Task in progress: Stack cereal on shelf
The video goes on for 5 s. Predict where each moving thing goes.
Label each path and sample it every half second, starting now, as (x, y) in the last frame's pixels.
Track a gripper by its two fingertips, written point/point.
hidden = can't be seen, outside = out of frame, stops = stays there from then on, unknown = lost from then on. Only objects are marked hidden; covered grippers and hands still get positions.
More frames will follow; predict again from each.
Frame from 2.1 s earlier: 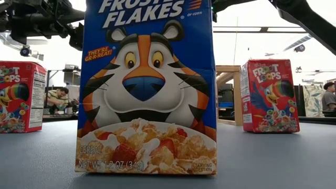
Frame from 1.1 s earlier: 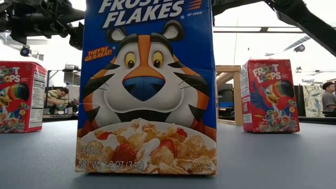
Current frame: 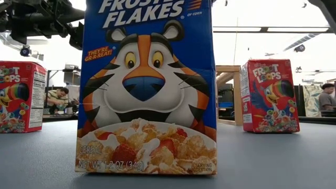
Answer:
blue Frosted Flakes cereal box: (147, 80) (147, 80) (147, 80) (147, 80) (147, 80) (147, 80) (147, 80) (147, 80) (159, 40) (163, 22) (165, 12)
robot's left gripper: (100, 28)/(92, 17) (94, 15)/(82, 1) (88, 13)/outside outside outside (117, 10)/outside (129, 45)/outside (130, 58)/(108, 28) (134, 33)/(122, 12) outside outside
robot's right gripper: (189, 14)/(187, 19) outside/(187, 5) outside/(207, 9) outside/(215, 3) outside/(215, 4) outside/(215, 4) outside/(214, 2) outside/(214, 2) outside/(214, 2) outside outside

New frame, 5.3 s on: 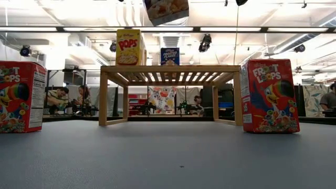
blue Frosted Flakes cereal box: (166, 6) (163, 3) (161, 4) (159, 5) (157, 6) (159, 7) (160, 7) (158, 9) (159, 11) (163, 14) (174, 20)
robot's left gripper: outside outside outside outside outside outside outside (146, 1)/outside (146, 2)/outside outside outside
robot's right gripper: outside outside outside outside outside outside outside outside outside outside/(169, 1) (180, 6)/(180, 10)

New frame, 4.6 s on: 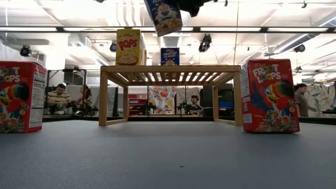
blue Frosted Flakes cereal box: (164, 14) (176, 21) (178, 36) (172, 48) (169, 52) stops
robot's right gripper: outside/(170, 2) (183, 9)/(183, 13) (187, 28)/(187, 31) (179, 41)/(179, 44) (175, 46)/(175, 49) (175, 49)/(175, 53) (180, 42)/(179, 46) (191, 29)/(190, 34) (205, 13)/(203, 20) (215, 4)/(212, 12) (217, 8)/(214, 16)

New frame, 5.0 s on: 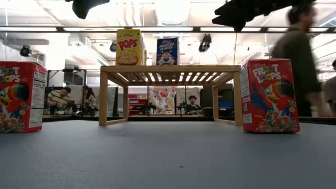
robot's left gripper: outside outside (104, 1)/outside (98, 10)/outside (99, 22)/(91, 9) (118, 9)/outside (123, 12)/outside (122, 11)/outside (120, 15)/outside (125, 6)/outside (125, 6)/outside
robot's right gripper: (217, 8)/(214, 16) (230, 0)/(226, 10) (239, 11)/(235, 19) (258, 9)/(251, 19) (290, 19)/(278, 31) (313, 3)/(299, 18) outside outside outside outside outside

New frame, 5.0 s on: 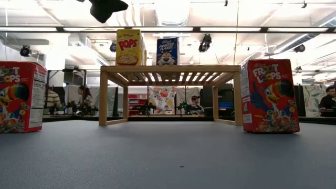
blue Frosted Flakes cereal box: hidden hidden hidden (233, 8) (206, 27) (178, 45) (175, 46) (172, 46) (170, 46) (168, 46) (167, 47)
robot's left gripper: (125, 6)/outside (126, 9)/outside (126, 10)/outside (115, 3)/outside (109, 12)/outside (105, 11)/outside (106, 16)/outside stops
robot's right gripper: outside outside outside outside (185, 11)/(185, 15) (182, 32)/(181, 34) (174, 37)/(173, 38) (169, 36)/(169, 38) (168, 35)/(168, 37) (168, 34)/(168, 37) (171, 33)/(171, 35)

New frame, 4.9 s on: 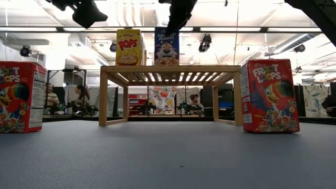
red Froot Loops cereal box: (17, 97) (17, 97) (17, 97) (17, 97) (17, 97) (17, 97) (18, 97) (28, 88) (72, 45) (106, 21) (119, 24)
robot's left gripper: (105, 18)/(91, 2) (105, 18)/(91, 2) (90, 20)/(78, 3) (71, 42)/(57, 27) (50, 60)/(36, 47) (21, 73)/outside (20, 87)/outside (18, 88)/(6, 83) (71, 30)/(64, 22) (98, 21)/(92, 14) (112, 22)/(107, 16)
robot's right gripper: (170, 35)/(170, 38) (182, 11)/(183, 15) outside outside outside outside/(224, 2) outside/(224, 3) outside outside/(205, 1) outside outside/(144, 12)

